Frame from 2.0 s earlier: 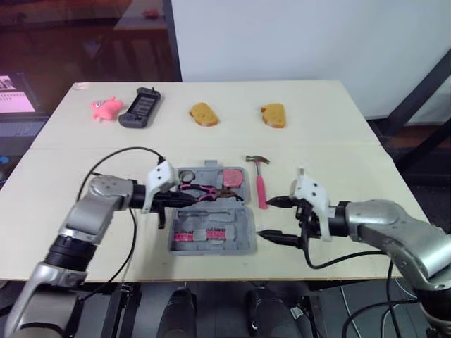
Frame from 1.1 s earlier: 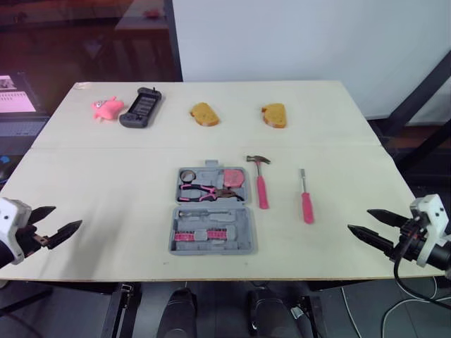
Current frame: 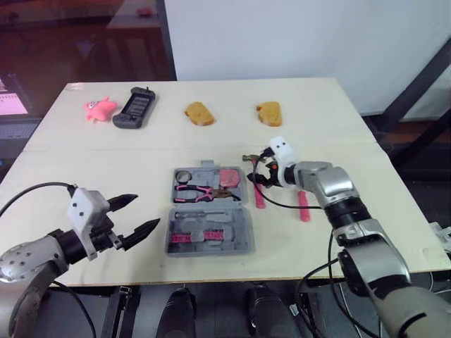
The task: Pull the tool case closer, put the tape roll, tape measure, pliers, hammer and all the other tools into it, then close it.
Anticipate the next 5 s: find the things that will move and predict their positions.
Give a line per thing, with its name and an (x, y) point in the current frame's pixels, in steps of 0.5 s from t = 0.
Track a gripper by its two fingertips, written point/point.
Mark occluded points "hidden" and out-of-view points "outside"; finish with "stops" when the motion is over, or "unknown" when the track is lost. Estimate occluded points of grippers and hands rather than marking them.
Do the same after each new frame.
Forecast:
pink-handled hammer: (256, 181) (256, 181) (253, 180) (254, 180) (257, 179) (262, 187) (270, 203) (278, 218) stops
left gripper: (139, 195)/(161, 218) (149, 194)/(171, 220) (158, 194)/(178, 219) (160, 193)/(180, 218) (159, 193)/(178, 217) (162, 192)/(180, 216) (168, 191)/(185, 216) (174, 190)/(189, 216) (165, 196)/(181, 223) (160, 208)/(174, 239) (163, 210)/(177, 244)
right gripper: (265, 165)/(247, 175) (257, 165)/(248, 170) (253, 162)/(248, 165) (250, 163)/(247, 166) (249, 167)/(245, 171) (253, 176)/(246, 180) (260, 189)/(249, 193) (268, 202)/(252, 205) (282, 211)/(264, 201) (288, 225)/(264, 203) (281, 208)/(256, 205)

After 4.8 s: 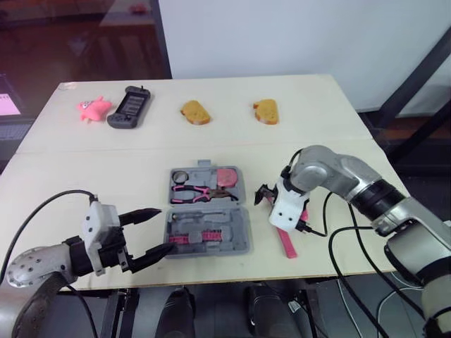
pink-handled hammer: (279, 221) (279, 221) (265, 220) (254, 200) (264, 180) (270, 200) (268, 207) (268, 208) (268, 208) (268, 208) (274, 199)
left gripper: (162, 210)/(176, 244) (164, 211)/(178, 244) (166, 207)/(180, 239) (167, 201)/(181, 232) (168, 192)/(181, 223) (166, 195)/(180, 227) (163, 197)/(176, 231) (162, 199)/(174, 232) (162, 200)/(172, 234) (160, 201)/(170, 234) (156, 197)/(166, 229)
right gripper: (285, 210)/(254, 205) (276, 206)/(259, 204) (266, 206)/(256, 206) (260, 197)/(255, 200) (270, 193)/(266, 197) (277, 211)/(272, 215) (278, 209)/(264, 213) (278, 210)/(260, 216) (277, 213)/(260, 220) (276, 213)/(265, 219) (280, 203)/(273, 208)

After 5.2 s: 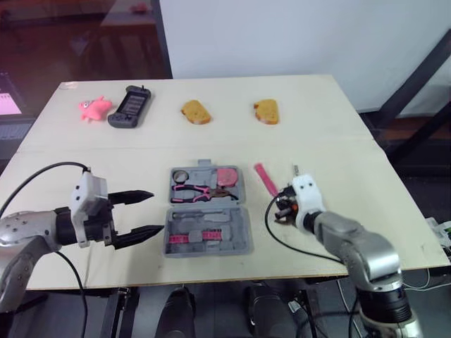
pink-handled hammer: (277, 194) (250, 194) (226, 200) (209, 216) (202, 221) (199, 224) stops
left gripper: (154, 194)/(165, 226) (145, 195)/(157, 226) (136, 205)/(149, 236) (130, 227)/(140, 262) (128, 231)/(137, 268) (128, 232)/(137, 268) (128, 230)/(138, 266) (129, 226)/(139, 261) (131, 220)/(140, 256) (130, 225)/(140, 259) (130, 225)/(139, 259)
right gripper: (282, 199)/(276, 204) (258, 195)/(254, 200) (237, 198)/(235, 203) (221, 210)/(219, 216) (216, 215)/(214, 222) (213, 219)/(211, 225) (209, 212)/(207, 222) (203, 210)/(201, 219) (195, 213)/(193, 217) (195, 219)/(193, 224) (194, 222)/(192, 227)

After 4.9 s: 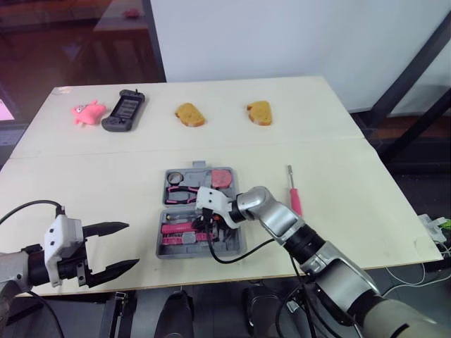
pink-handled screwdriver: (296, 194) (296, 194) (299, 196) (300, 197) (300, 197) (300, 197) (300, 197) (300, 197) (301, 197) (280, 217) (278, 219)
left gripper: (130, 225)/(140, 259) (129, 226)/(139, 261) (120, 217)/(132, 246) (75, 221)/(94, 241) (46, 213)/(70, 228) (135, 166)/(145, 193) (169, 179)/(170, 211) (165, 187)/(172, 221) (162, 193)/(173, 227) (168, 189)/(178, 224) (169, 185)/(180, 220)
right gripper: (194, 221)/(192, 226) (196, 227)/(193, 232) (230, 192)/(227, 205) (300, 190)/(287, 207) (354, 194)/(331, 208) (347, 184)/(323, 196) (340, 186)/(315, 196) (320, 188)/(299, 194) (302, 189)/(294, 192) (280, 208)/(272, 212) (301, 192)/(281, 200)

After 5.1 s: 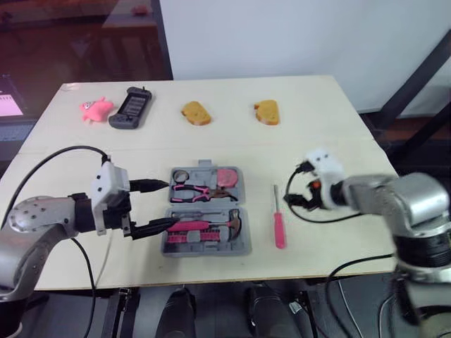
pink-handled screwdriver: (278, 219) (278, 219) (278, 219) (280, 217) (291, 214) (292, 212) (292, 210) (292, 209) (292, 209) (298, 208) (262, 217)
left gripper: (170, 184)/(180, 219) (163, 186)/(172, 220) (158, 189)/(171, 223) (159, 190)/(171, 223) (163, 187)/(173, 221) (164, 186)/(174, 221) (166, 185)/(174, 222) (167, 185)/(175, 221) (166, 185)/(175, 220) (166, 187)/(175, 222) (149, 210)/(160, 245)
right gripper: (305, 189)/(283, 197) (306, 214)/(275, 182) (284, 211)/(261, 210) (282, 213)/(274, 217) (290, 209)/(286, 216) (293, 198)/(282, 205) (296, 187)/(278, 194) (296, 193)/(275, 202) (294, 200)/(281, 206) (296, 201)/(287, 205) (258, 212)/(253, 219)

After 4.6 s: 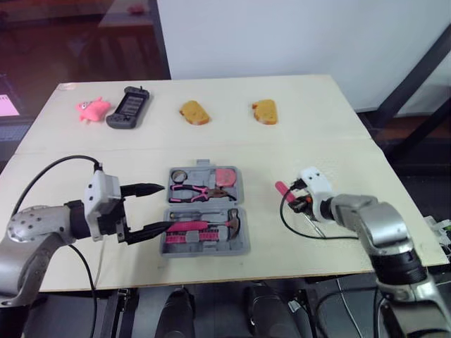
pink-handled hammer: (204, 226) (204, 226) (203, 226) (200, 227) (199, 227) hidden hidden hidden hidden hidden (191, 226)
pink-handled screwdriver: (299, 208) (253, 219) (222, 230) (213, 240) (203, 244) (194, 245) (189, 245) (187, 243) (186, 244) stops
left gripper: (166, 187)/(175, 223) (145, 216)/(157, 251) (130, 235)/(143, 271) (124, 241)/(137, 278) (116, 244)/(130, 282) (109, 244)/(125, 281) (105, 246)/(121, 282) (102, 248)/(118, 285) stops
right gripper: (296, 201)/(288, 205) (249, 215)/(245, 222) (218, 228)/(216, 236) (210, 237)/(209, 247) (202, 241)/(200, 252) (193, 242)/(192, 253) (189, 241)/(187, 252) (185, 240)/(184, 251) (179, 239)/(176, 249) (171, 239)/(167, 247) (166, 239)/(162, 245)

